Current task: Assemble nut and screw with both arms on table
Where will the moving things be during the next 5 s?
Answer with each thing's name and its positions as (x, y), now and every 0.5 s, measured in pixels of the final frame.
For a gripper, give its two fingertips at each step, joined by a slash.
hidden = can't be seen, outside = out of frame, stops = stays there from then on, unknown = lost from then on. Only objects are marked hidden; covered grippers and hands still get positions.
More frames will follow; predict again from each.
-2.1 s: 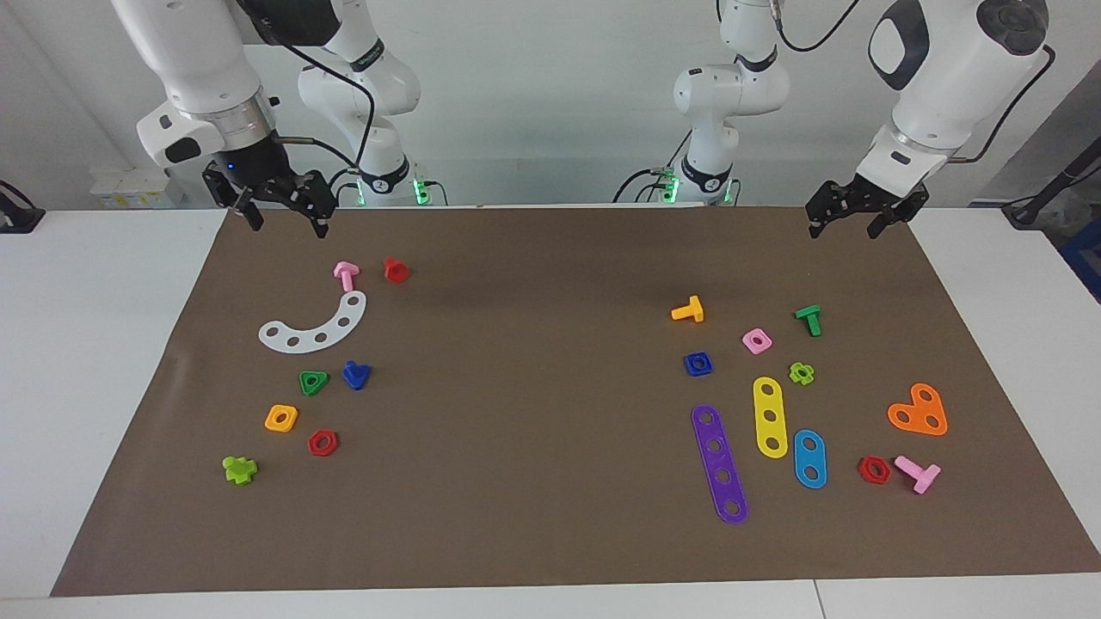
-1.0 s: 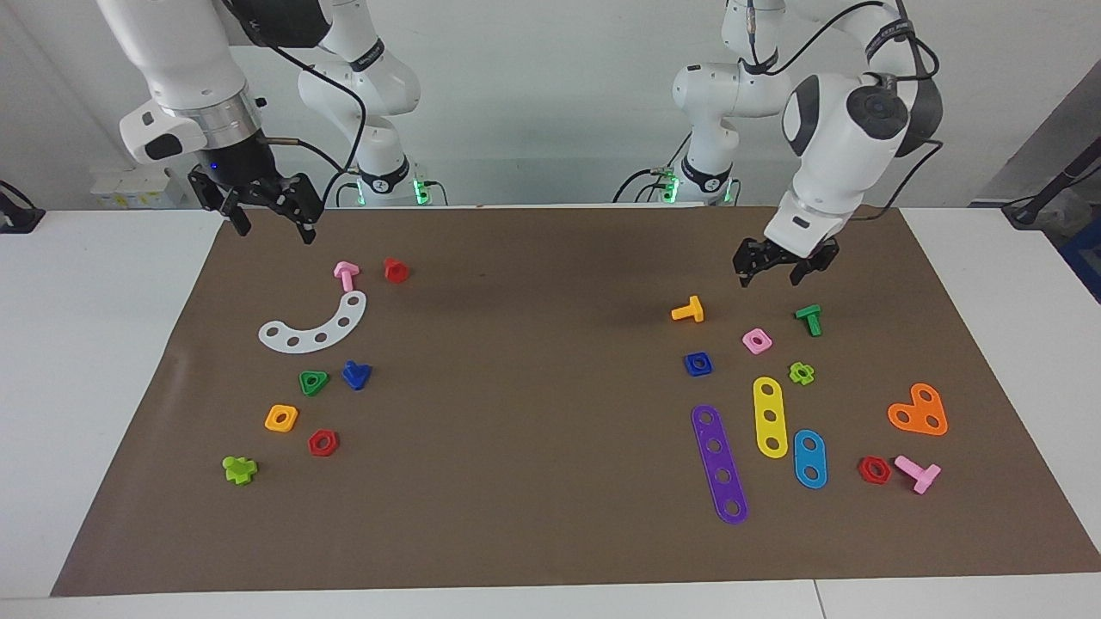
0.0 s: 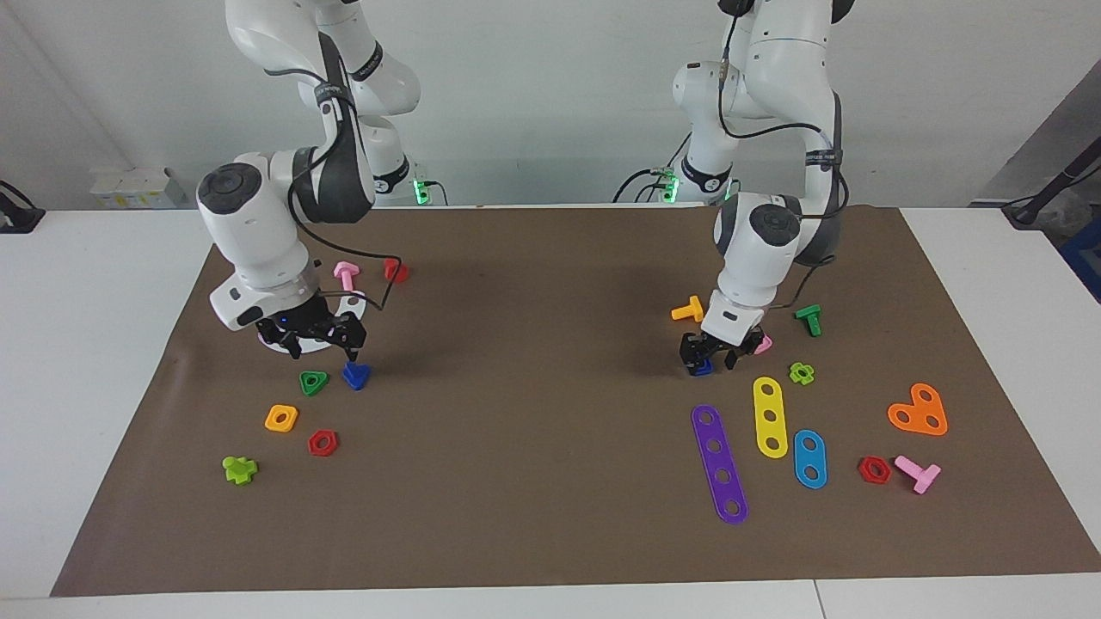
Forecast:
blue screw: (356, 375) (356, 375) (356, 375) (361, 376) (391, 372) (473, 358) (522, 342) (534, 337) stops
blue square nut: (697, 363) (697, 363) (698, 363) (700, 363) (702, 361) (716, 353) (745, 337) (760, 322) (724, 320) (686, 318) (614, 318)
robot's left gripper: (693, 373)/(727, 367) (687, 374)/(714, 370) (688, 370)/(714, 365) (690, 368)/(710, 363) (689, 367)/(709, 361) (701, 361)/(722, 354) (742, 336)/(765, 329) (746, 325)/(769, 318) (717, 322)/(739, 316) (673, 321)/(696, 315) (601, 321)/(623, 314)
robot's right gripper: (300, 355)/(352, 357) (326, 373)/(373, 373) (339, 373)/(379, 372) (354, 376)/(364, 375) (375, 375)/(385, 375) (473, 354)/(483, 355) (519, 337)/(529, 338) (530, 335)/(540, 336) (526, 337)/(536, 338) (503, 335)/(536, 339) (413, 317)/(463, 326)

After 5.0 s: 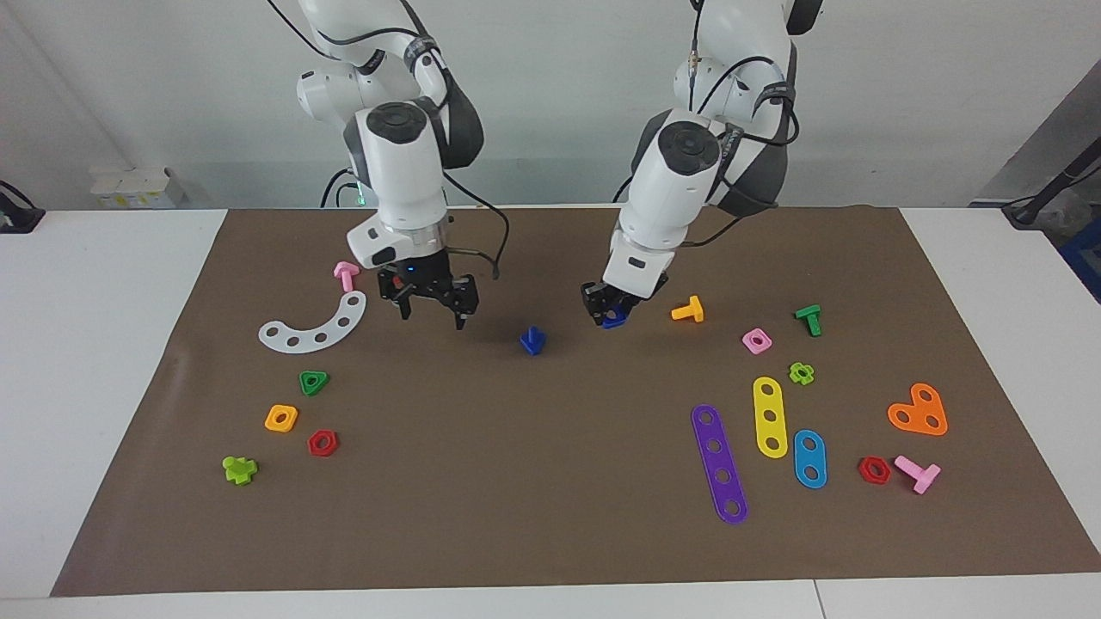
blue square nut: (612, 318) (560, 337) (542, 335) (536, 329) (532, 324) (536, 329) stops
robot's left gripper: (599, 322)/(622, 315) (543, 343)/(565, 337) (529, 338)/(550, 332) (521, 329)/(542, 323) (516, 322)/(536, 315) (527, 334)/(548, 326) (526, 336)/(547, 329) (529, 328)/(549, 320) (530, 331)/(550, 323) (527, 333)/(556, 322) (599, 336)/(639, 315)
robot's right gripper: (411, 317)/(460, 326) (294, 289)/(347, 298) (258, 236)/(316, 244) (256, 229)/(315, 237) (255, 225)/(315, 232) (250, 225)/(309, 233) stops

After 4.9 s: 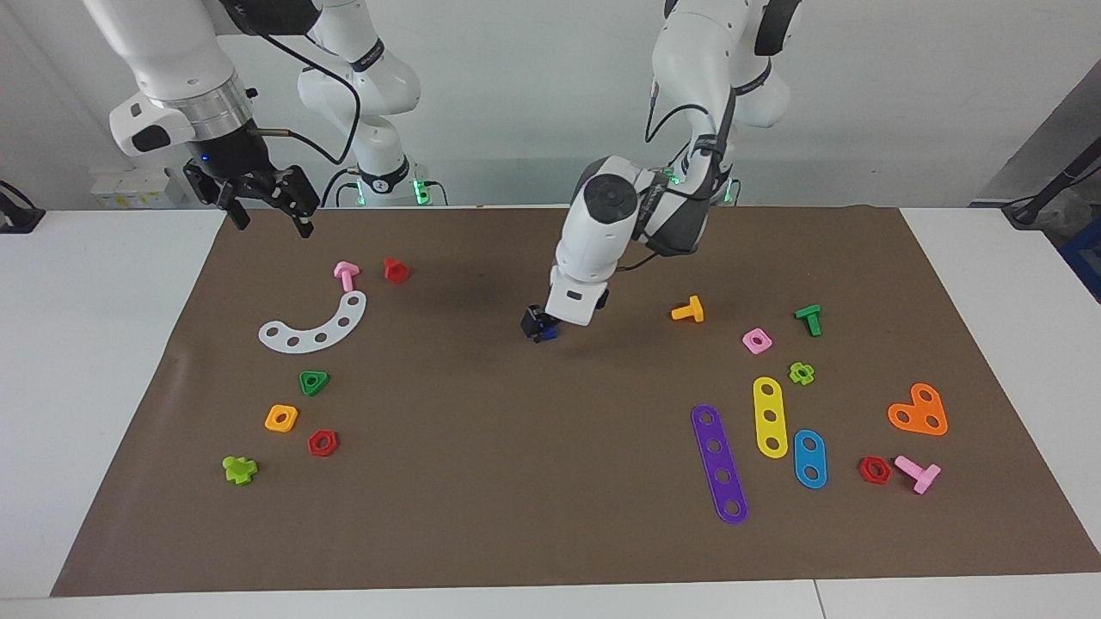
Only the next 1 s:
robot's left gripper: (579, 338)/(620, 318) (765, 333)/(803, 310) (844, 287)/(900, 281)

